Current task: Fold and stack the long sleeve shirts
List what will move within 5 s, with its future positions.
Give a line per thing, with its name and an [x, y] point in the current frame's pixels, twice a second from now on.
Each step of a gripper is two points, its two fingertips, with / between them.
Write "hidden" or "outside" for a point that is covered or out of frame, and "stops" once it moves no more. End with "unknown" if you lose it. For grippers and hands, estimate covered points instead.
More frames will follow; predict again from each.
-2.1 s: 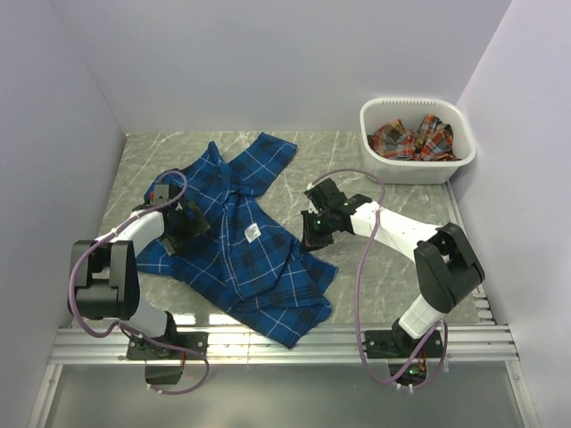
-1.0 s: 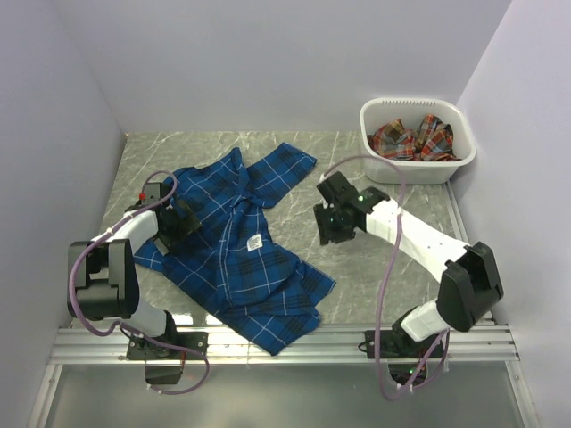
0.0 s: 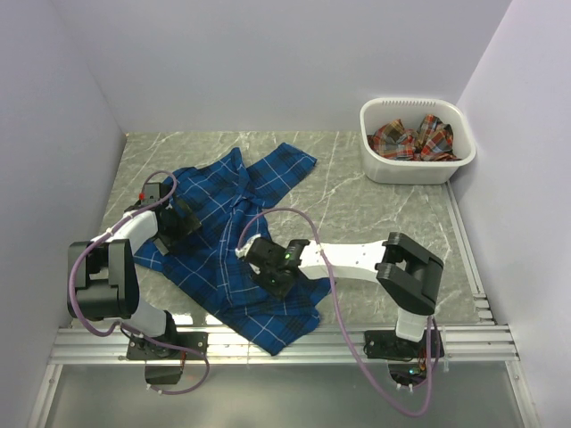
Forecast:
blue plaid long sleeve shirt: [237, 246] [237, 246] [237, 246] [238, 247] [239, 250] [239, 250] [239, 250] [239, 250] [239, 250] [246, 247] [257, 242]
robot's left gripper: [178, 250]/[201, 232] [178, 250]/[201, 232] [178, 250]/[201, 232] [178, 250]/[201, 232] [178, 250]/[200, 233] [178, 250]/[200, 233] [177, 249]/[200, 232] [168, 245]/[189, 225] stops
robot's right gripper: [274, 297]/[280, 290] [275, 295]/[281, 287] [273, 288]/[273, 288] [288, 288]/[288, 288] [309, 304]/[310, 302] [306, 309]/[310, 303] [244, 284]/[264, 265] [226, 289]/[249, 272] [244, 281]/[247, 279] [301, 237]/[301, 237] [348, 202]/[370, 201]

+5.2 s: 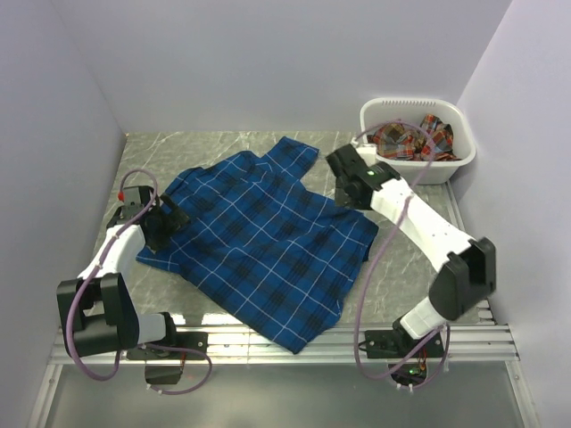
blue plaid long sleeve shirt: [260, 241] [260, 241] [260, 240] [259, 236] [253, 233] [246, 233] stops
robot's left gripper: [170, 242]/[190, 222] [186, 208]/[207, 190] [210, 184]/[230, 169] [210, 184]/[227, 166] [187, 190]/[202, 170] [180, 196]/[195, 175] [180, 196]/[195, 175] [180, 196]/[195, 176] [177, 200]/[193, 179] [177, 223]/[194, 202] [177, 222]/[194, 201]
robot's right gripper: [348, 203]/[370, 205] [357, 225]/[374, 233] [363, 225]/[375, 235] [385, 232]/[385, 232] [370, 213]/[383, 225] [344, 217]/[358, 228] [324, 210]/[337, 217] [331, 215]/[340, 218] [338, 212]/[346, 216] [333, 213]/[342, 218] [323, 190]/[337, 195]

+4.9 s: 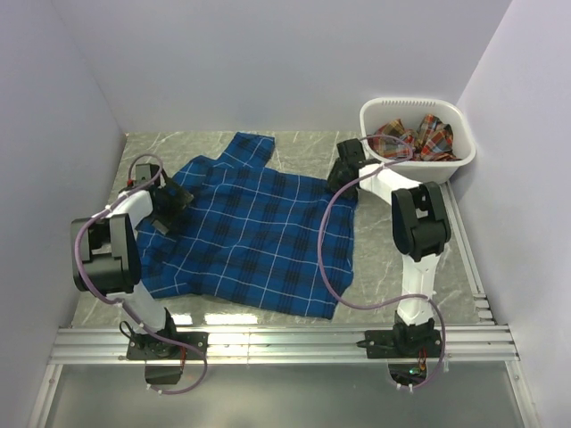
robot's left gripper: [178, 227]/[195, 206] [188, 172]/[210, 158] [196, 179]/[216, 166] [173, 179]/[189, 161] [174, 184]/[193, 164] [183, 255]/[207, 237] [185, 263]/[208, 245] [184, 267]/[207, 248] [191, 239]/[215, 222] [211, 247]/[236, 234] [211, 253]/[235, 240]
robot's right gripper: [326, 190]/[336, 195] [300, 220]/[319, 221] [309, 259]/[326, 254] [330, 249]/[348, 248] [313, 219]/[330, 218] [278, 169]/[297, 171] [292, 174]/[309, 181] [303, 160]/[318, 169] [290, 176]/[306, 180] [290, 184]/[306, 189] [298, 184]/[313, 191]

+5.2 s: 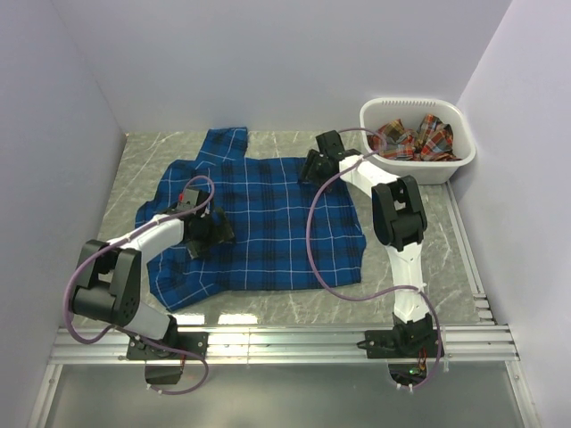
blue plaid long sleeve shirt: [245, 223] [245, 226] [246, 224] [249, 214] [252, 205] [252, 205] [252, 203] [252, 198] [252, 190] stops
robot's left gripper: [210, 256]/[235, 243] [200, 242]/[227, 228] [184, 258]/[208, 240] [192, 235]/[214, 218] [159, 248]/[179, 224] [160, 278]/[176, 254] [174, 265]/[178, 258] [175, 230]/[175, 230] [171, 211]/[172, 211] [173, 207]/[175, 205] [157, 204]/[174, 181]
robot's right gripper: [300, 183]/[315, 190] [311, 188]/[329, 193] [333, 241]/[351, 245] [342, 226]/[358, 231] [347, 234]/[367, 242] [341, 257]/[360, 265] [342, 262]/[355, 268] [352, 257]/[352, 257] [351, 219]/[351, 219] [348, 206]/[348, 206] [336, 189]/[353, 194]

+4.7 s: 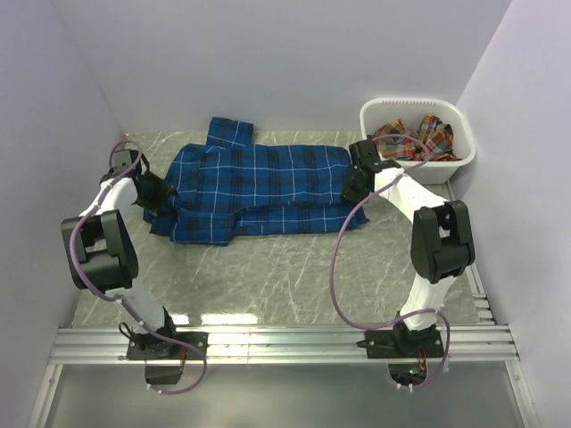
blue plaid long sleeve shirt: [252, 187] [252, 187] [252, 187] [254, 187] [256, 186] [256, 187] [254, 190] [252, 193] [252, 196] [252, 199] [252, 202]
robot's left gripper: [170, 209]/[178, 197] [163, 224]/[184, 204] [167, 238]/[190, 222] [182, 235]/[194, 229] [191, 210]/[191, 210] [195, 201]/[195, 201] [201, 228]/[201, 228] [203, 226]/[203, 226] [194, 236]/[202, 228] [174, 252]/[184, 235] [167, 270]/[176, 247]
robot's right gripper: [343, 199]/[349, 201] [317, 197]/[335, 198] [292, 224]/[307, 222] [288, 227]/[302, 224] [289, 229]/[303, 226] [280, 237]/[293, 232] [243, 245]/[252, 239] [226, 247]/[236, 244] [225, 245]/[225, 245] [224, 248]/[224, 248] [226, 250]/[226, 250]

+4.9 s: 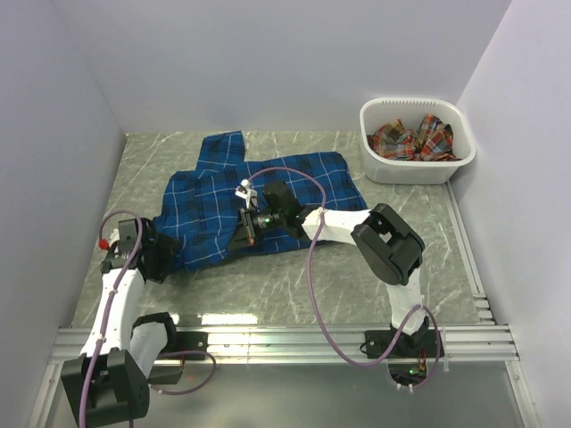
blue plaid long sleeve shirt: [252, 202] [252, 202] [251, 205] [248, 213] [248, 217] [249, 219] stops
robot's left gripper: [169, 269]/[178, 246] [176, 284]/[181, 266] [176, 269]/[176, 269] [168, 263]/[168, 263] [166, 264]/[166, 264] [165, 257]/[165, 257] [170, 258]/[170, 258] [171, 258]/[172, 258] [171, 258]/[172, 258] [170, 257]/[170, 257] [166, 257]/[167, 256]
robot's right gripper: [226, 250]/[226, 250] [226, 250]/[226, 250] [223, 249]/[223, 249] [230, 261]/[230, 261] [224, 230]/[232, 230] [243, 281]/[254, 266] [223, 306]/[229, 285] [223, 309]/[227, 290] [228, 299]/[228, 299] [216, 274]/[216, 274] [236, 276]/[247, 264]

